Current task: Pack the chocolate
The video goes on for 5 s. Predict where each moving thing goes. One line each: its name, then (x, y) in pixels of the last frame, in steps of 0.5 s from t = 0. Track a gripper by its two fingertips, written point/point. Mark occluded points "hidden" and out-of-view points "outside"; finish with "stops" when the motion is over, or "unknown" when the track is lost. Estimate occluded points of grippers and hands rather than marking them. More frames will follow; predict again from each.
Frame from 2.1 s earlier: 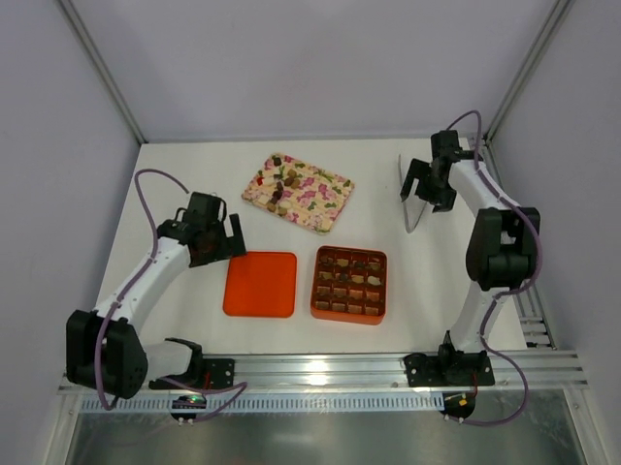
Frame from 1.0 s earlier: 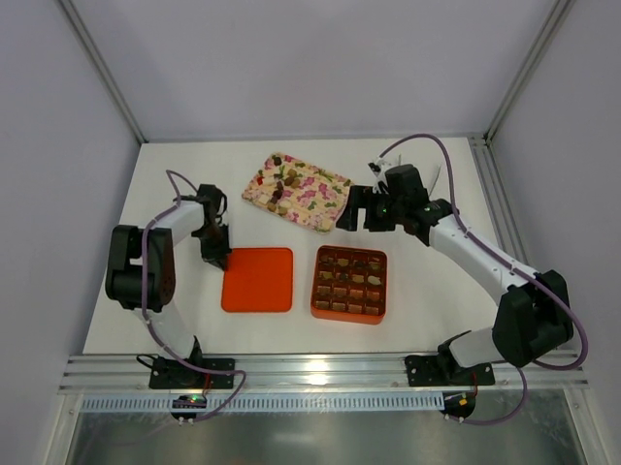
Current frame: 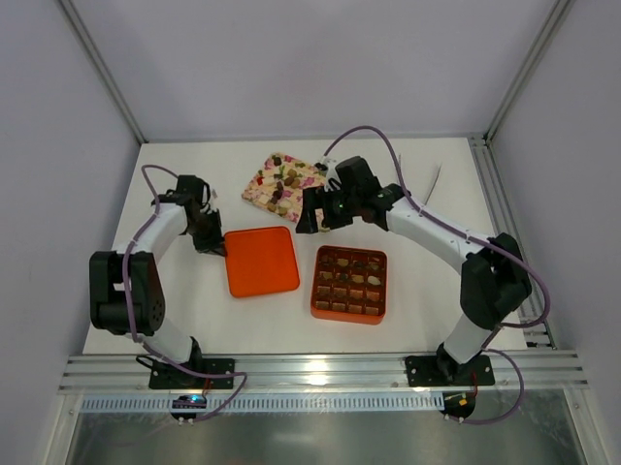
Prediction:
orange square lid: (261, 262) (263, 257) (264, 254) (265, 250) (266, 245) (279, 231) (300, 214) (313, 209) (317, 210) stops
robot's left gripper: (226, 254)/(226, 254) (227, 250)/(228, 250) (228, 249)/(229, 249) (226, 248)/(227, 247) (230, 245)/(230, 244) (218, 237)/(238, 229) (267, 236)/(296, 255) (298, 234)/(319, 261) (305, 226)/(320, 249) (313, 218)/(320, 229) (317, 217)/(318, 218)
robot's right gripper: (299, 229)/(322, 224) (287, 239)/(308, 235) (278, 238)/(297, 235) (270, 234)/(283, 235) (271, 232)/(272, 232) (281, 217)/(282, 218) (315, 199)/(316, 200) (323, 199)/(324, 200) (325, 195)/(327, 197) (327, 199)/(328, 200) (326, 190)/(334, 199)

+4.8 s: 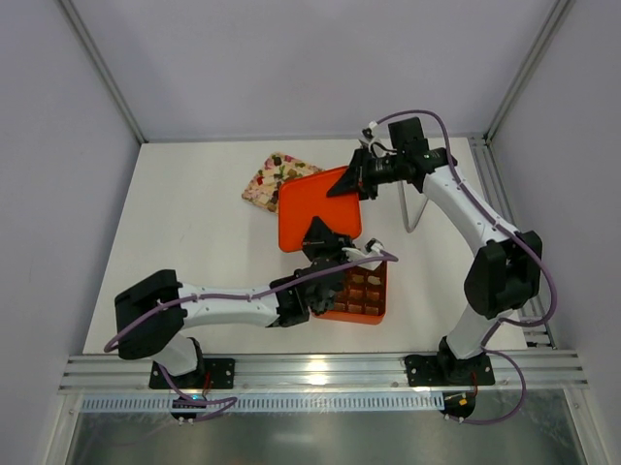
orange square lid: (320, 208) (323, 208) (328, 222) (338, 244) (347, 262) (350, 266) (351, 269) (352, 271) (350, 272) (343, 272) (334, 273)
robot's left gripper: (317, 217)/(318, 218) (322, 216)/(323, 217) (321, 208)/(323, 209) (337, 252)/(338, 251) (344, 258)/(344, 257) (346, 263)/(347, 263) (350, 269)/(351, 268) (350, 270)/(352, 267) (347, 271)/(352, 265) (338, 270)/(345, 263) (326, 272)/(334, 264)
robot's right gripper: (327, 195)/(330, 198) (349, 168)/(373, 181) (405, 181)/(433, 197) (395, 239)/(421, 252) (387, 254)/(409, 267) (382, 255)/(402, 268) (379, 256)/(398, 268) (377, 257)/(396, 269) (377, 259)/(396, 272) stops

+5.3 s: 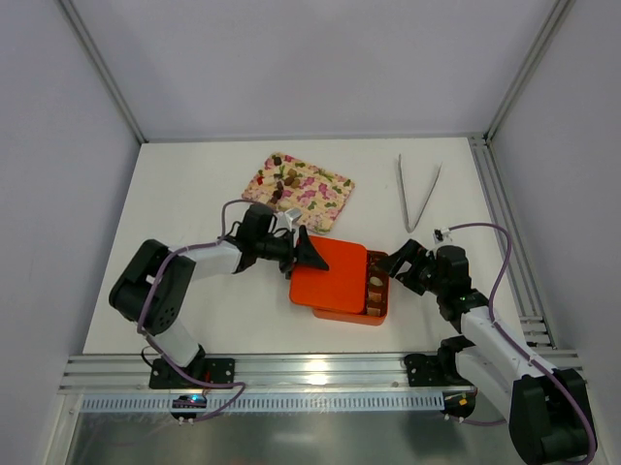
orange square lid: (329, 274) (327, 274) (324, 275) (325, 274) (325, 274) (329, 275) (335, 277) (339, 280) (341, 282) stops
robot's left gripper: (317, 276)/(328, 267) (314, 277)/(325, 269) (306, 277)/(319, 267) (301, 278)/(315, 269) (301, 277)/(315, 268) (302, 279)/(318, 271) (307, 285)/(325, 280) (309, 286)/(328, 283) (310, 288)/(330, 286) (310, 292)/(334, 289) (309, 291)/(335, 291)
robot's right gripper: (377, 263)/(396, 275) (377, 263)/(396, 275) (377, 263)/(396, 275) (377, 262)/(395, 274) (376, 263)/(395, 275) (369, 264)/(389, 275) (362, 264)/(382, 273) stops

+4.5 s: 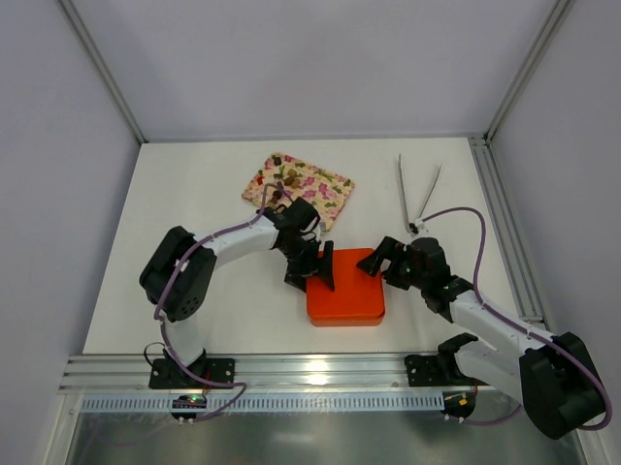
robot's left gripper: (310, 292)/(334, 289) (309, 292)/(335, 291) (308, 294)/(334, 295) (305, 295)/(336, 299) (304, 284)/(335, 285) (298, 289)/(329, 290) (303, 297)/(334, 294) (308, 303)/(337, 299) (310, 309)/(333, 306) (306, 308)/(337, 306) (290, 288)/(323, 291)
robot's right gripper: (358, 264)/(380, 273) (357, 264)/(378, 273) (355, 267)/(377, 276) (352, 263)/(375, 272) (351, 259)/(375, 268) (354, 259)/(377, 268) (355, 276)/(378, 285) (355, 284)/(377, 292) (356, 285)/(378, 293) (358, 285)/(383, 294) (379, 280)/(404, 293)

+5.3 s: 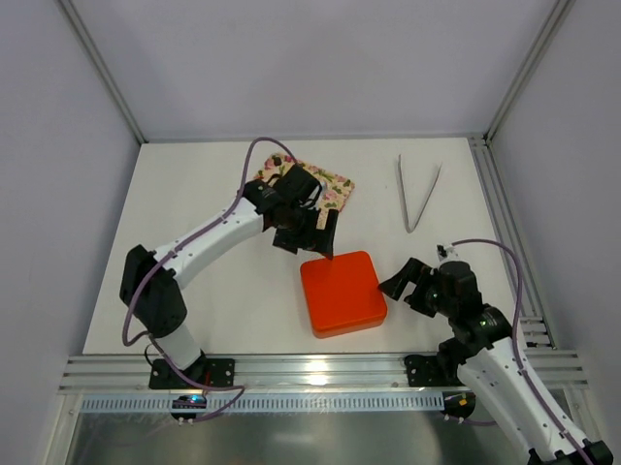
orange square lid: (343, 292) (343, 292) (343, 292) (342, 291) (340, 289) (338, 285) (336, 282) (334, 281) stops
orange box of chocolates: (343, 296) (343, 296) (343, 296) (343, 296) (341, 294) (339, 290) (336, 287) (334, 286) stops
robot's left gripper: (299, 252)/(332, 257) (315, 251)/(344, 257) (321, 250)/(349, 257) (323, 249)/(350, 255) (323, 250)/(350, 256) (321, 256)/(348, 262) (318, 259)/(345, 265) (316, 258)/(343, 266) (315, 259)/(343, 267) (310, 260)/(340, 269) (306, 263)/(337, 271)
robot's right gripper: (380, 286)/(404, 298) (374, 302)/(395, 313) (364, 314)/(384, 324) (346, 317)/(365, 328) (343, 308)/(361, 321) (343, 303)/(362, 316) (346, 296)/(366, 310) (346, 291)/(367, 305) (344, 291)/(368, 303) (343, 291)/(366, 301) (343, 291)/(363, 300)

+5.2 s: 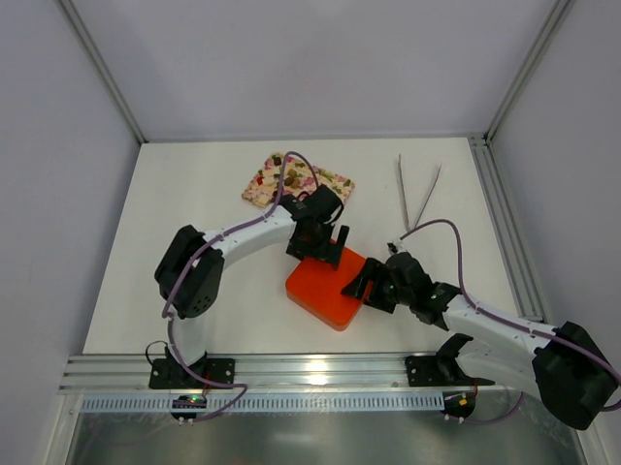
orange square lid: (329, 282) (330, 281) (332, 281) (334, 281) (342, 284) (342, 292) stops
orange box of chocolates: (329, 287) (330, 286) (332, 285) (334, 286) (342, 289) (341, 296) (341, 296) (341, 296) (339, 295) (340, 293) (344, 294)
robot's left gripper: (306, 263)/(337, 271) (306, 266)/(336, 272) (305, 265)/(335, 270) (309, 264)/(338, 268) (316, 267)/(346, 273) (312, 276)/(343, 282) (308, 278)/(340, 281) (303, 276)/(335, 278) (302, 291)/(332, 291) (305, 283)/(334, 282) (310, 277)/(338, 277)
robot's right gripper: (343, 292)/(363, 301) (345, 293)/(364, 301) (345, 292)/(363, 301) (350, 293)/(366, 301) (360, 283)/(380, 295) (366, 273)/(384, 286) (357, 300)/(375, 307) (355, 317)/(373, 324) (354, 318)/(367, 324) (348, 318)/(361, 325) (346, 322)/(360, 327)

